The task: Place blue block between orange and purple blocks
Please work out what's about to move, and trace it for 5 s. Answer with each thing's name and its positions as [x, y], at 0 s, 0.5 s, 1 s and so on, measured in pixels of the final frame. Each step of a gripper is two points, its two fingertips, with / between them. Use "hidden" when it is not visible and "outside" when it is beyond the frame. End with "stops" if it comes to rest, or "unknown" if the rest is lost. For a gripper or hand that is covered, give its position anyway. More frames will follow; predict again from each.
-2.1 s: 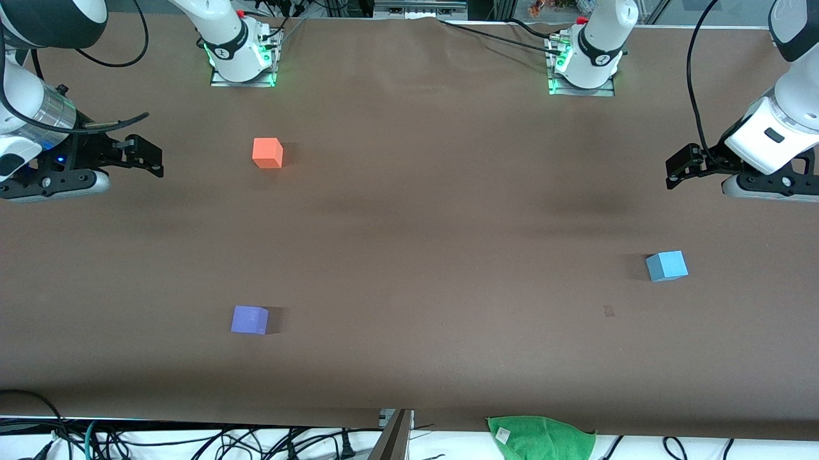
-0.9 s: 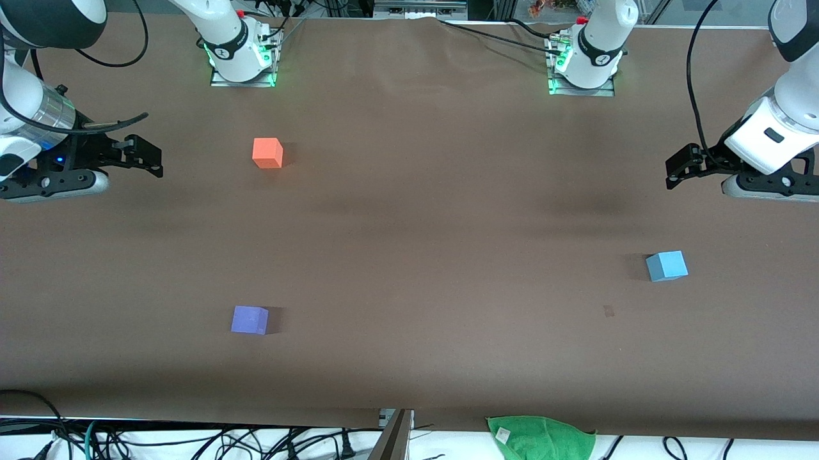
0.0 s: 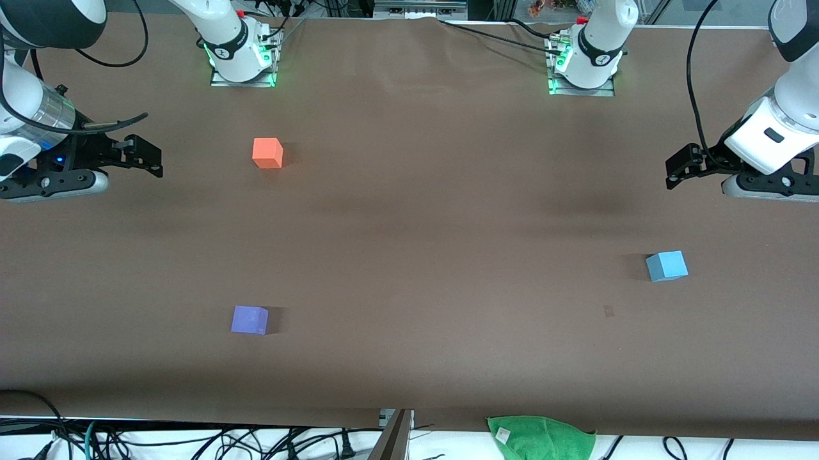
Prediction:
light blue block: [667, 266] [667, 266] [667, 266] [667, 266] [666, 266] [666, 266] [663, 268] [658, 274] [614, 257] hidden hidden
robot's left gripper: [670, 184]/[721, 188] [668, 185]/[719, 188] [672, 196]/[721, 198] [675, 238]/[718, 237] [668, 253]/[705, 249] [657, 264]/[692, 262] [653, 264]/[677, 262] [650, 270]/[672, 270] [547, 234]/[571, 237] [444, 218]/[465, 222] [438, 219]/[460, 223]

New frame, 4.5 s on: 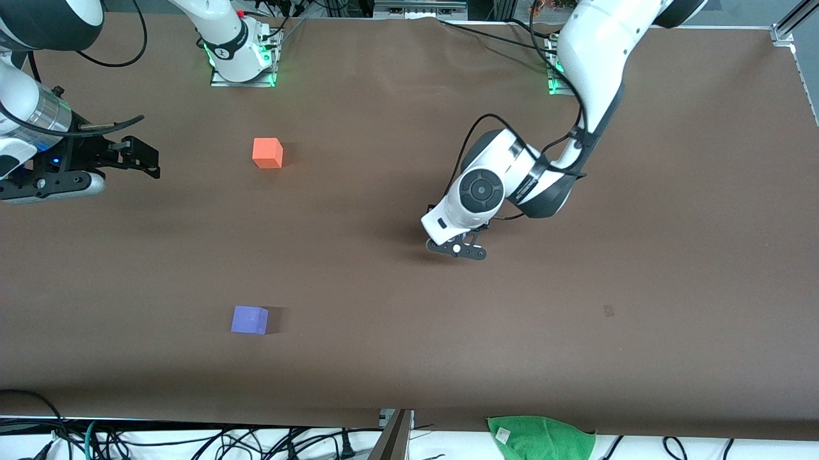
robot's left gripper: [443, 219]/[463, 223] [438, 220]/[461, 224] [469, 216]/[510, 220] [633, 208]/[681, 201] [654, 191]/[701, 187] [674, 175]/[722, 176] stops
robot's right gripper: [106, 180]/[156, 174] [105, 182]/[156, 177] [111, 193]/[160, 187] [175, 205]/[221, 194] [233, 221]/[273, 207] [328, 215]/[367, 210] [397, 210]/[432, 211] [419, 209]/[452, 212] [435, 218]/[468, 221] [432, 224]/[463, 225] [437, 226]/[457, 227]

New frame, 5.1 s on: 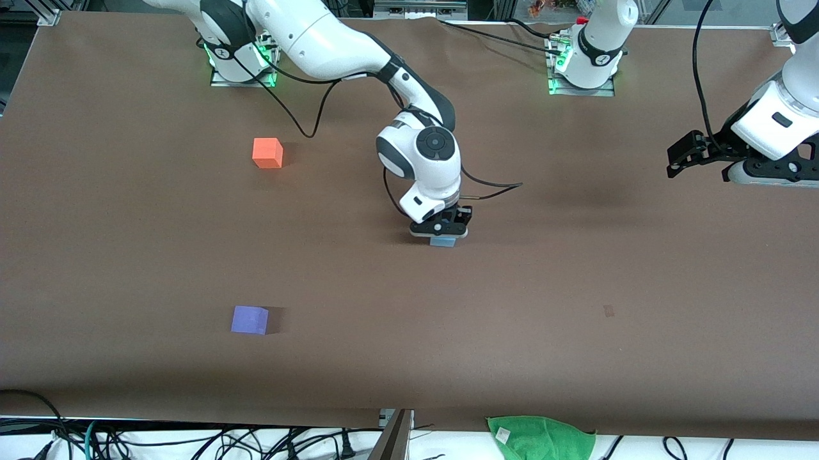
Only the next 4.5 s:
light blue block: [443, 231] [362, 250] [282, 253] [273, 245] [265, 236] [260, 231] stops
robot's right gripper: [432, 228]/[452, 229] [353, 246]/[376, 244] [268, 252]/[288, 249] [244, 231]/[263, 229] [246, 227]/[264, 226] [249, 228]/[267, 227] [238, 233]/[270, 231] [200, 234]/[240, 228] [159, 197]/[205, 188] [124, 178]/[174, 169]

